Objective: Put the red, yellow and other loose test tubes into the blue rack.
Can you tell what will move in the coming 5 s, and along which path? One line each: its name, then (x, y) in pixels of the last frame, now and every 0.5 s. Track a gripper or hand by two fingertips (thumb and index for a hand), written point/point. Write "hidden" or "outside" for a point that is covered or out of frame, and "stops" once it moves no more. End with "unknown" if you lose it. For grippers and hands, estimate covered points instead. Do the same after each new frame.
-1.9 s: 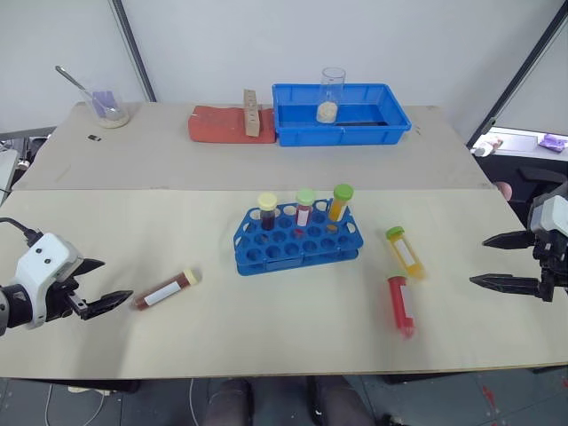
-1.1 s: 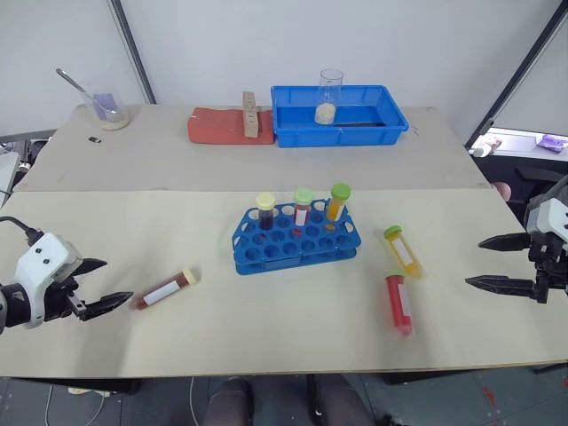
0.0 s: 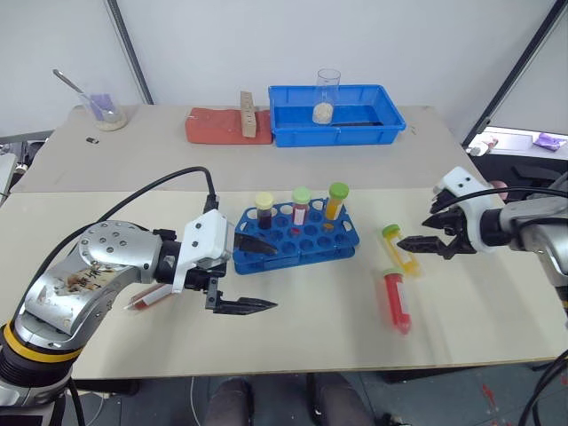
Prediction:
yellow test tube with green cap: (405, 253) (405, 249) (406, 246) (388, 230) (354, 218) (342, 216) (345, 222) (345, 231) stops
red test tube with pale green cap: (399, 303) (399, 303) (399, 303) (399, 303) (399, 303) (399, 303) hidden hidden hidden (401, 298) (379, 284)
left gripper: (278, 250)/(278, 304) (283, 254)/(283, 308) (289, 258)/(287, 312) (283, 251)/(283, 301) (274, 243)/(278, 291) (269, 242)/(276, 289) (270, 241)/(280, 287) (281, 249)/(286, 298) (291, 267)/(290, 320) (295, 276)/(290, 331) (281, 264)/(281, 315)
right gripper: (421, 224)/(396, 243) (410, 227)/(393, 241) (399, 230)/(390, 239) (384, 217)/(373, 223) (359, 204)/(342, 209) (352, 204)/(332, 209) (357, 212)/(335, 216) (372, 226)/(348, 241) (391, 244)/(372, 269) (392, 248)/(378, 282) (373, 249)/(358, 271)
human hand on the left: outside outside outside outside outside outside outside outside outside (559, 191)/(543, 194) (559, 212)/(546, 219)

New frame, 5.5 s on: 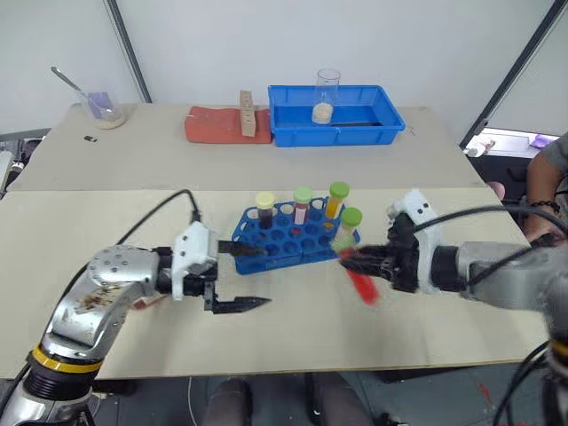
red test tube with pale green cap: (357, 271) (319, 237) (306, 217) (305, 220) (307, 230) (308, 236) (312, 237) stops
brown test tube with cream cap: (164, 290) (164, 290) (164, 290) (164, 290) (164, 290) (164, 290) (164, 290) (164, 288) (174, 277) (251, 232) (288, 224)
left gripper: (267, 252)/(272, 300) (252, 239)/(261, 284) (249, 234)/(259, 279) (250, 231)/(261, 275) (244, 231)/(254, 275) (198, 248)/(208, 289) (165, 268)/(174, 302) (181, 269)/(188, 290) (194, 258)/(201, 276) (267, 210)/(274, 224) (297, 202)/(307, 214)
right gripper: (353, 249)/(339, 261) (323, 219)/(306, 229) (315, 202)/(294, 208) (315, 206)/(294, 211) (318, 219)/(296, 230) (322, 246)/(299, 281) (304, 267)/(300, 321) (302, 270)/(297, 324) (306, 262)/(299, 315) (338, 267)/(331, 320) (353, 269)/(343, 319)
human hand on the left: (559, 233)/(549, 243) outside outside outside (534, 232)/(528, 240) (544, 225)/(537, 239) (566, 225)/(555, 239) (566, 227)/(559, 243) (566, 230)/(561, 247) stops
human hand on the right: outside outside (549, 250)/(538, 254) (543, 244)/(533, 249) (530, 230)/(527, 241) outside (553, 219)/(529, 230) (553, 218)/(535, 225) (556, 221)/(537, 227) (556, 219)/(536, 227) (550, 229)/(539, 237)

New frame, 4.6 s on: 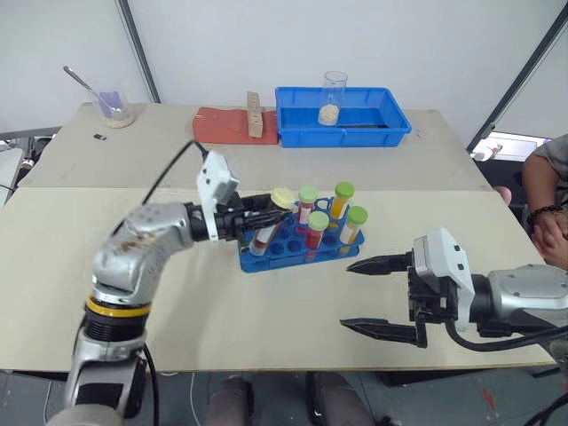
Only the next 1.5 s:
brown test tube with cream cap: (270, 222) (288, 224) (289, 229) (284, 234)
left gripper: (284, 199)/(292, 212) (298, 203)/(308, 214) (297, 207)/(308, 218) (284, 213)/(299, 225)
right gripper: (346, 269)/(339, 321) (354, 268)/(342, 317) (357, 262)/(341, 309) (357, 256)/(338, 301)
human hand on the right: (556, 218)/(536, 227) (552, 229)/(540, 236) (556, 230)/(542, 236) (549, 237)/(536, 245)

